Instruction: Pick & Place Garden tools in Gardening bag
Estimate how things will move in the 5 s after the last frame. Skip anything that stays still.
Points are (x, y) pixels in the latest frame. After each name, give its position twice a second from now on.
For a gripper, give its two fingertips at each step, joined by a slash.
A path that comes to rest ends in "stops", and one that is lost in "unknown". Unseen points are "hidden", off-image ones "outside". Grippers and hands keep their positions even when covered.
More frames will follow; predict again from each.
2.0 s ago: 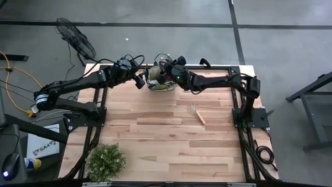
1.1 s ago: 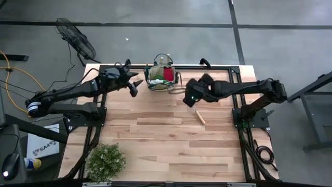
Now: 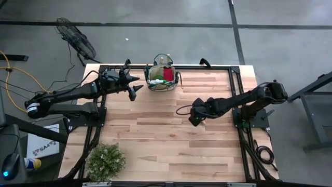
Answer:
small wooden-handled rake: (197, 114) hidden (197, 114) (197, 114) (197, 114) (197, 114) (197, 114) (193, 110) (188, 102) (179, 98) (169, 94)
robot's left gripper: (140, 79)/(143, 85) (140, 79)/(143, 86) (140, 79)/(143, 86) (140, 79)/(143, 86) (140, 79)/(143, 86) (140, 80)/(143, 87) (143, 83)/(145, 90) (145, 84)/(146, 91) (151, 87)/(152, 93) (156, 84)/(156, 93) (159, 86)/(161, 95)
robot's right gripper: (195, 114)/(199, 109) (195, 118)/(200, 114) (198, 123)/(203, 119) (200, 123)/(205, 118) (201, 123)/(205, 119) (202, 122)/(204, 120) (205, 120)/(205, 119) (207, 109)/(207, 108) (200, 96)/(199, 95) (190, 88)/(189, 87) (179, 86)/(178, 85)

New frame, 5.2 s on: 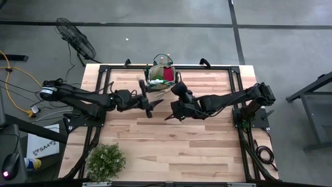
small wooden-handled rake: (165, 92) (167, 91) (168, 90) (168, 90) (168, 90) (169, 90) (168, 94) (167, 94) (163, 84) (161, 80) (160, 80)
robot's left gripper: (162, 89)/(163, 99) (169, 83)/(172, 90) (171, 82)/(174, 89) (172, 87)/(173, 89) (172, 86)/(173, 88) (172, 87)/(173, 89) (179, 93)/(180, 96) (171, 91)/(172, 94) (164, 80)/(166, 82) (161, 77)/(163, 79) (161, 77)/(163, 79)
robot's right gripper: (179, 84)/(178, 83) (177, 87)/(177, 86) (177, 88)/(177, 86) (177, 89)/(177, 87) (177, 90)/(176, 87) (184, 97)/(185, 92) (193, 97)/(194, 91) (189, 99)/(189, 93) (174, 83)/(177, 78) (167, 79)/(171, 74) (163, 76)/(166, 72)

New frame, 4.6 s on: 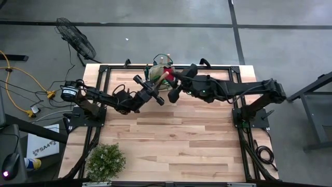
robot's right gripper: (166, 78)/(170, 73) (162, 77)/(165, 73) (160, 79)/(163, 75) (159, 80)/(163, 76) (160, 78)/(162, 76) (160, 79)/(161, 76) (158, 80)/(160, 77) (158, 80)/(159, 78) (158, 81)/(159, 79) (159, 81)/(160, 79) (159, 84)/(160, 82)

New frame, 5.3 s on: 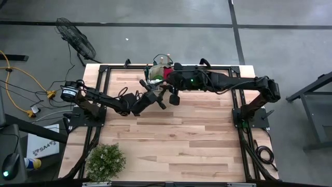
robot's left gripper: (164, 81)/(168, 86) (163, 80)/(168, 85) (164, 82)/(167, 84) (162, 80)/(167, 84) (162, 80)/(164, 81) (161, 80)/(163, 82) (161, 79)/(163, 81) (162, 87)/(164, 88) (161, 81)/(163, 82) (159, 76)/(161, 77) (160, 74)/(162, 75)
robot's right gripper: (160, 86)/(161, 83) (161, 85)/(161, 82) (161, 83)/(161, 80) (159, 82)/(159, 80) (158, 80)/(158, 78) (159, 80)/(161, 73) (171, 75)/(175, 65) (180, 69)/(184, 61) (184, 63)/(189, 54) stops

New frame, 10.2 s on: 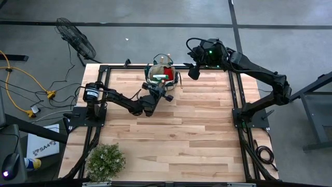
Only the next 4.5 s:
robot's left gripper: (162, 79)/(164, 80) (162, 78)/(164, 79) (160, 75)/(163, 76) (158, 74)/(161, 75) (159, 78)/(159, 78) (159, 81)/(159, 81) (160, 85)/(160, 85) (158, 82)/(158, 82) (159, 78)/(159, 78) (156, 73)/(156, 73)
robot's right gripper: (184, 63)/(187, 54) (184, 63)/(187, 54) (184, 63)/(187, 54) (184, 63)/(188, 54) (185, 65)/(189, 56) (187, 67)/(189, 59) (189, 72)/(191, 64) (194, 75)/(197, 67) (193, 78)/(195, 71) (181, 67)/(184, 60)

